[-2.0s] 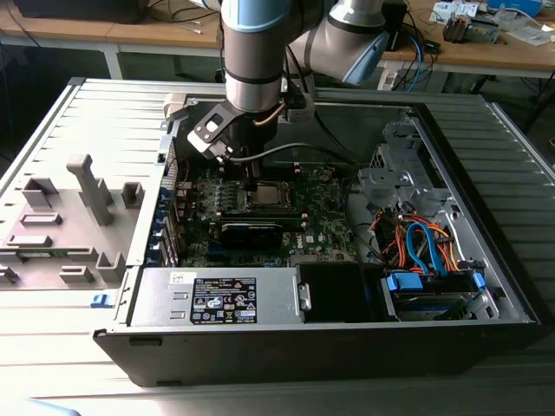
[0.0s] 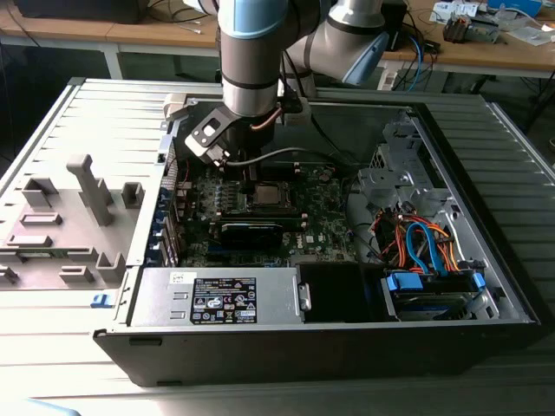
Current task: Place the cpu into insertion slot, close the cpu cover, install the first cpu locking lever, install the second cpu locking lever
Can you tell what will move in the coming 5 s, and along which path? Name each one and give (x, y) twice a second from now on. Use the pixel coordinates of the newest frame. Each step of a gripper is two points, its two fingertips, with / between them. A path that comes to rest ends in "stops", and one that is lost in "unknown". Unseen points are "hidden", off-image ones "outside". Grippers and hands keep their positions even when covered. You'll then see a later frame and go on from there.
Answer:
metal cpu locking lever: (245, 188) (245, 190) (245, 192) (246, 191) (246, 188) (247, 189) (247, 192) (247, 192) (245, 187) (243, 174) (243, 172)
gripper: (248, 193)/(248, 192) (248, 194)/(248, 194) (248, 196)/(248, 196) (248, 195)/(248, 195) (250, 190)/(250, 190) (254, 192)/(254, 191) (254, 195)/(254, 195) (254, 196)/(254, 196) (254, 192)/(254, 192) (262, 190)/(261, 190) (268, 190)/(268, 189)

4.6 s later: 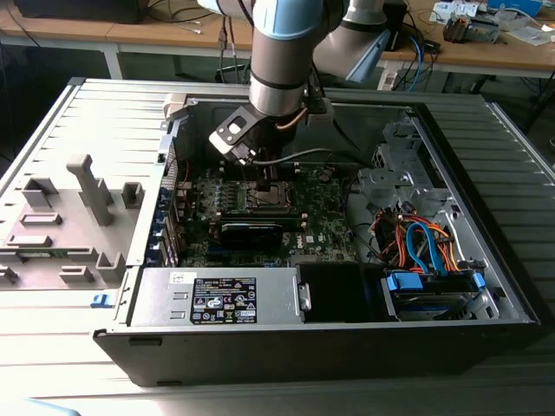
gripper: (264, 190)/(264, 190) (269, 189)/(268, 189) (269, 181)/(269, 181) stops

